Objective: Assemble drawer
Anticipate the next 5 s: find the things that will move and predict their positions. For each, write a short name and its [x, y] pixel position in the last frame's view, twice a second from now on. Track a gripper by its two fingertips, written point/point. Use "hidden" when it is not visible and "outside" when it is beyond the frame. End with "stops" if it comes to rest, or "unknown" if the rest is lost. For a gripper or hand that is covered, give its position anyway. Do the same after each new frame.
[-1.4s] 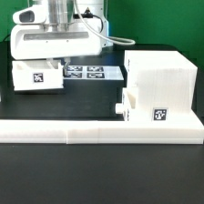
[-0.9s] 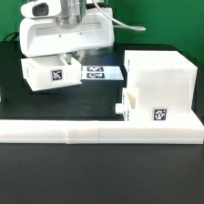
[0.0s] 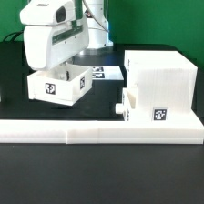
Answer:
small white drawer with knob: [60, 84] [65, 84] [69, 84] [78, 84] [88, 85] [95, 86] [102, 87] [107, 88] [108, 88] [109, 88] [111, 88]
gripper: [64, 79]/[65, 79] [64, 76]/[64, 76] [66, 78]/[67, 77] [74, 77]/[74, 77] [77, 81]/[77, 80] [86, 81]/[86, 80] [92, 82]/[92, 81] [93, 84]/[93, 83] [96, 84]/[96, 83] stops

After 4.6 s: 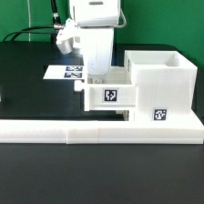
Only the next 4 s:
small white drawer with knob: [110, 88] [112, 88] [122, 88] [123, 88] [123, 88] [123, 88] [126, 88] [142, 88] [155, 88]
gripper: [96, 84]/[96, 83] [99, 84]/[98, 83] [105, 85]/[105, 84] [108, 85]/[106, 76] [92, 58]/[90, 48] [83, 64]/[80, 53] [77, 80]/[77, 66] [102, 87]/[103, 72] [107, 91]/[108, 74]

